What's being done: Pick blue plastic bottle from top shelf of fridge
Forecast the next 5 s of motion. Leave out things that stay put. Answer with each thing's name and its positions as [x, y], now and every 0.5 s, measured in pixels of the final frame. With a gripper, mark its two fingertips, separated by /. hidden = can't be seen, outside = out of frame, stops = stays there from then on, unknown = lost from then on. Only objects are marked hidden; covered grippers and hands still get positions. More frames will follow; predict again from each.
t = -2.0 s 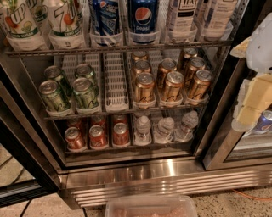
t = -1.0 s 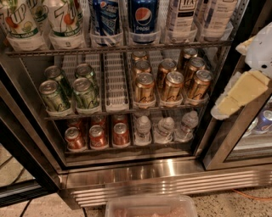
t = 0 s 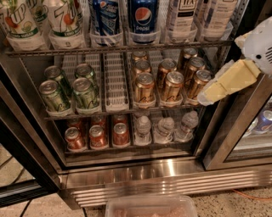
robot gripper with yellow fingers: [202, 100]/[236, 42] [188, 82]/[236, 32] [176, 56]/[233, 18] [167, 42]/[232, 11] [164, 40]/[225, 9] [162, 39]/[218, 8] [163, 40]/[212, 8] [165, 35]/[206, 7] [169, 29]/[200, 8] [168, 27]/[200, 6] [167, 25]/[201, 4]

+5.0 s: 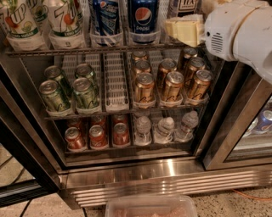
tea bottle with pale blue label: [184, 9] [184, 9] [184, 9] [184, 9] [183, 9] [182, 8] [181, 7] [181, 7] [179, 6] [179, 6] [180, 4]
robot gripper with yellow fingers: [167, 25]/[201, 4] [167, 24]/[200, 4] [165, 23]/[198, 4] [167, 21]/[198, 3] [166, 19]/[197, 3] [164, 16]/[195, 2] [161, 14]/[193, 2] [161, 14]/[192, 2] [162, 13]/[189, 3] [162, 13]/[188, 4] [163, 8]/[189, 2]

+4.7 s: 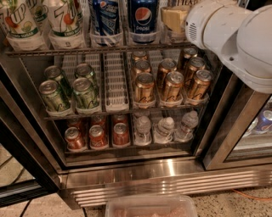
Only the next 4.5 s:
tea bottle with pale blue label: [179, 6] [180, 2] [184, 0] [190, 0] [201, 2] [199, 11] [198, 21] [186, 36] [160, 61] [136, 87]
robot gripper with yellow fingers: [162, 13]/[188, 4] [163, 5]/[190, 1] [167, 1]/[194, 0] [174, 1]/[201, 0] [183, 2]/[211, 0] [180, 17]/[208, 10] [177, 33]/[206, 19] [165, 53]/[194, 35] [142, 85]/[167, 60] [120, 116]/[142, 84]

